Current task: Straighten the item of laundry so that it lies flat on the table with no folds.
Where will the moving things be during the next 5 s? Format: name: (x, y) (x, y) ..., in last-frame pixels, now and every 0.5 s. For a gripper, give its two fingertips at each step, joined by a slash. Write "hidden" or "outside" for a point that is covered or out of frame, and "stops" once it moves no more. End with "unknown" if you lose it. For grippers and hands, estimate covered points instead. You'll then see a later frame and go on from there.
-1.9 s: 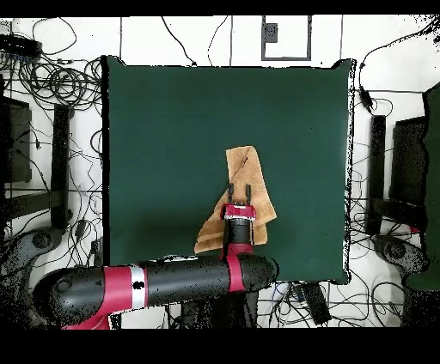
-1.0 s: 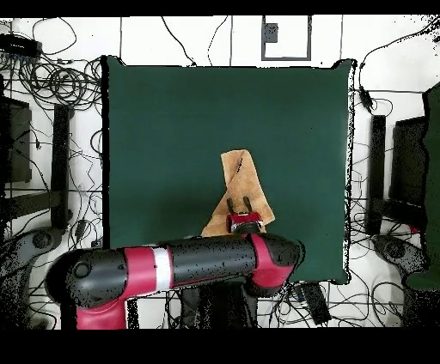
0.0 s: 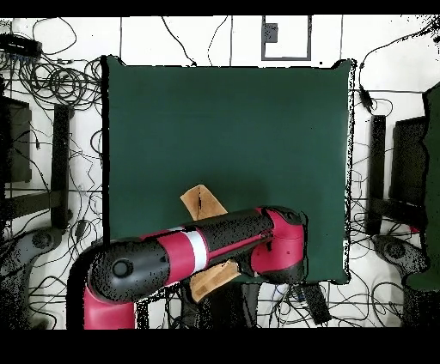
orange towel: (219, 242) (219, 240) (226, 223) (227, 221) (226, 224) (226, 225) (226, 225) (226, 225) (227, 225) (230, 223) (232, 222)
red and black two-finger gripper: (204, 236)/(219, 227) (206, 234)/(220, 225) (212, 215)/(226, 206) (213, 214)/(227, 205) (212, 217)/(226, 207) (212, 218)/(226, 209) (212, 218)/(226, 208) (212, 218)/(226, 208) (214, 219)/(227, 208) (219, 219)/(231, 208) (223, 220)/(233, 207)

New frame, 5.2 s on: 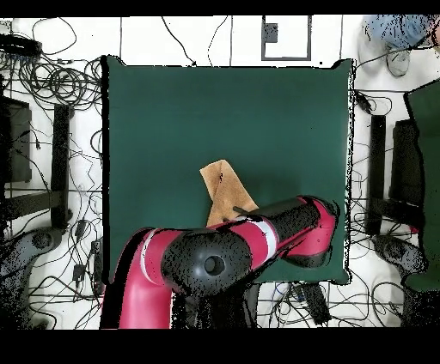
red and black two-finger gripper: (223, 220)/(233, 207) (223, 220)/(233, 207) (223, 220)/(233, 207) (223, 220)/(233, 207) (221, 221)/(230, 208) (221, 222)/(228, 208) (221, 224)/(225, 209) (221, 225)/(223, 209) (221, 225)/(223, 209) (223, 226)/(224, 210) (231, 227)/(232, 211)

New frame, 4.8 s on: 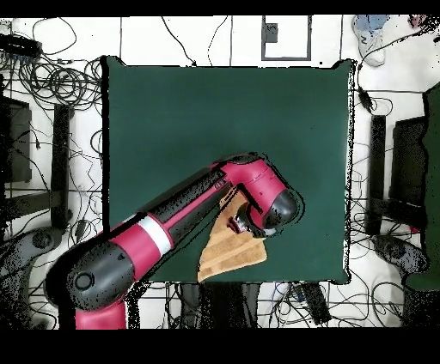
orange towel: (234, 226) (244, 227) (252, 228) (255, 230) (259, 234) (266, 244) (270, 251) stops
red and black two-finger gripper: (225, 226)/(227, 210) (238, 228)/(240, 212) (245, 230)/(247, 214) (248, 231)/(250, 215) (257, 240)/(255, 224) (266, 255)/(262, 239) (270, 264)/(267, 248) (270, 257)/(273, 242) (287, 234)/(302, 229) (286, 227)/(306, 225) (263, 237)/(281, 229)

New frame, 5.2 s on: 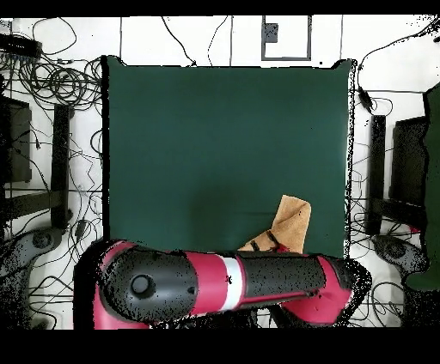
red and black two-finger gripper: (252, 242)/(268, 231) (241, 239)/(257, 229) (241, 217)/(259, 212) (241, 200)/(260, 199) (237, 204)/(256, 201) (236, 221)/(252, 215) (235, 245)/(248, 233) (236, 256)/(247, 243) (238, 258)/(247, 245) stops

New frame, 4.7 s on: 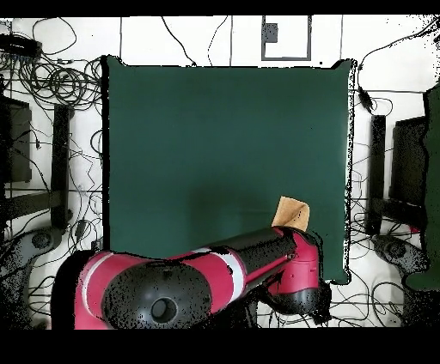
red and black two-finger gripper: (239, 260)/(249, 247) (238, 261)/(246, 247) (239, 262)/(247, 249) (240, 264)/(248, 250) (241, 266)/(250, 253) (242, 271)/(251, 257) (243, 275)/(253, 262) (248, 284)/(260, 274) (251, 288)/(265, 280) (253, 289)/(269, 283) (255, 287)/(271, 283)

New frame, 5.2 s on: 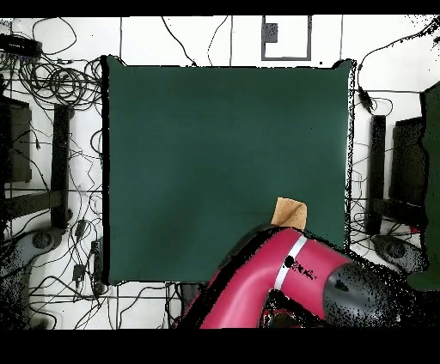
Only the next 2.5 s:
red and black two-finger gripper: (255, 286)/(272, 282) (255, 278)/(271, 275) (254, 272)/(271, 268) stops

